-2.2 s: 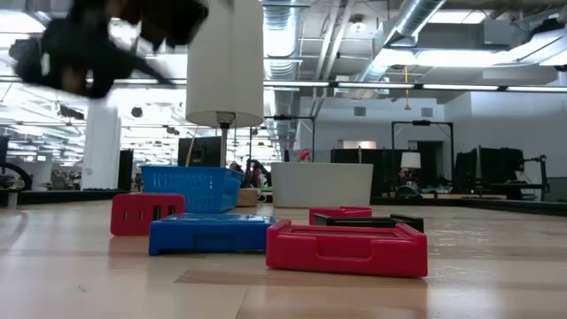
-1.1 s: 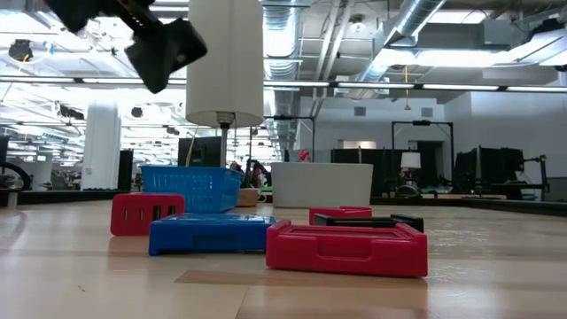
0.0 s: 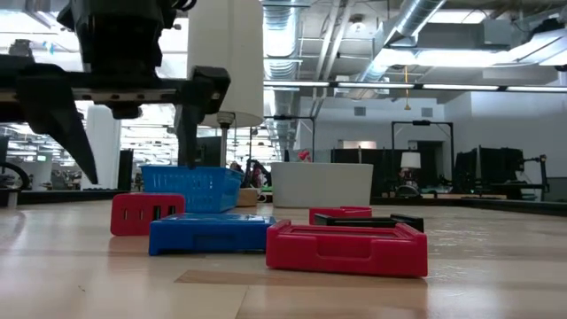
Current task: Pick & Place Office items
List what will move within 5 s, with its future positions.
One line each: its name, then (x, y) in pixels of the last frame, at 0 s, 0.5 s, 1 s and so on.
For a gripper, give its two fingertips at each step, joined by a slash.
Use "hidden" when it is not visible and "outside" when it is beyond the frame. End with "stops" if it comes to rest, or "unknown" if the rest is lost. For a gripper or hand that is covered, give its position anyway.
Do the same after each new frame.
red USB charger: (148, 214) (155, 206) (173, 187) (223, 29) hidden hidden hidden hidden hidden hidden (347, 2)
robot's left gripper: (188, 165)/(96, 181) (190, 205)/(99, 227) (192, 198)/(148, 207) (233, 34)/outside outside outside outside outside outside outside outside

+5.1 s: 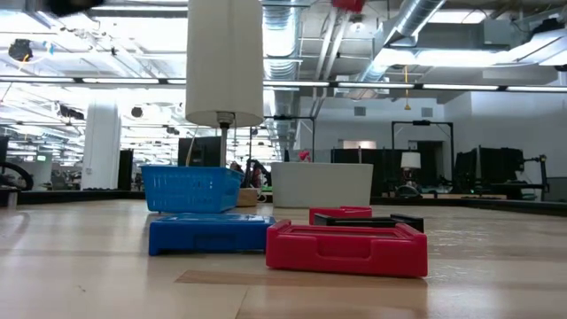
red USB charger: (347, 2) (330, 97) (329, 129) (330, 147) hidden hidden hidden hidden hidden hidden hidden
robot's left gripper: outside outside outside outside outside outside (97, 0)/outside outside outside outside outside
robot's right gripper: outside (315, 94)/(322, 98) (320, 122)/(328, 125) (322, 151)/(331, 152) (316, 151)/(338, 155) (338, 102)/(353, 107) (386, 21)/(393, 35) outside outside stops

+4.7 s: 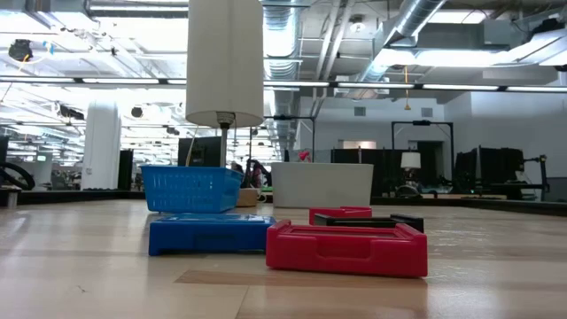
black plastic case: hidden hidden hidden hidden (199, 111) (199, 154) (192, 188) (189, 202) stops
robot's left gripper: outside outside outside outside (221, 108)/(224, 102) (218, 150)/(225, 148) (218, 150)/(224, 150) (233, 118)/(225, 107) (108, 73)/(44, 17) (173, 158)/(127, 139) (202, 219)/(175, 231)

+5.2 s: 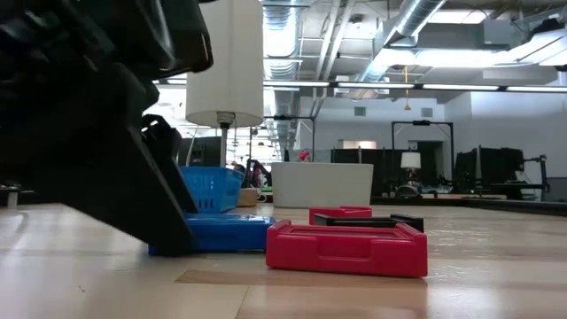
blue plastic case: (212, 234) (283, 137) (201, 108) (190, 147) hidden hidden hidden hidden hidden hidden hidden
robot's left gripper: (200, 236)/(184, 250) (259, 148)/(268, 140) (189, 112)/(193, 108) (177, 151)/(182, 146) (189, 157)/(197, 150) (178, 97)/(162, 74) (213, 77)/(153, 42) (278, 153)/(231, 141) (303, 205)/(273, 215) (300, 210)/(273, 221) (295, 248)/(263, 269)

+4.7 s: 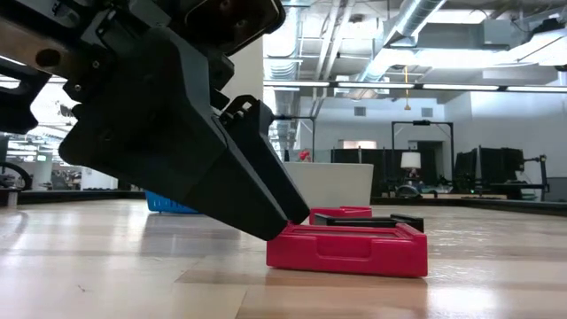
red plastic case: (346, 249) (355, 251) (337, 125) (235, 129) hidden hidden hidden hidden hidden hidden hidden
black plastic case: (369, 229) (369, 229) (369, 229) (369, 229) (369, 229) (369, 229) (369, 229) (369, 229) (369, 229) (358, 211) (301, 116)
robot's left gripper: (299, 211)/(270, 222) (304, 246)/(284, 263) (303, 131)/(312, 119) (189, 110)/(205, 104) (161, 162)/(179, 160) (171, 140)/(190, 130) (190, 25)/outside outside outside outside outside
robot's right gripper: outside outside outside outside outside outside outside (361, 15)/(360, 46) (367, 128)/(367, 157) (371, 219)/(366, 215) (392, 261)/(383, 244)

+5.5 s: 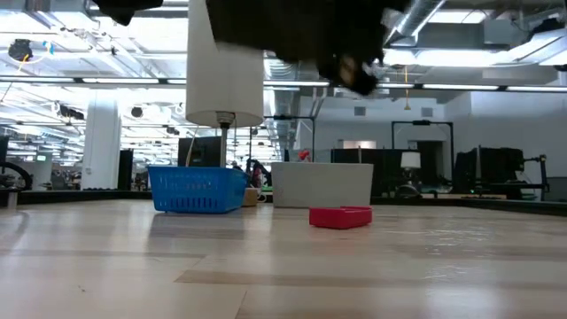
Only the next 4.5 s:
black plastic case: (244, 22) hidden hidden hidden hidden (171, 51) (185, 147) hidden hidden hidden
robot's left gripper: outside outside outside outside outside (177, 55)/(174, 54) (181, 109)/(179, 107) (193, 78)/(189, 66) outside outside
robot's right gripper: (291, 40)/(292, 84) outside outside outside outside outside outside outside/(362, 28) (347, 111)/(335, 117) (359, 209)/(333, 196)

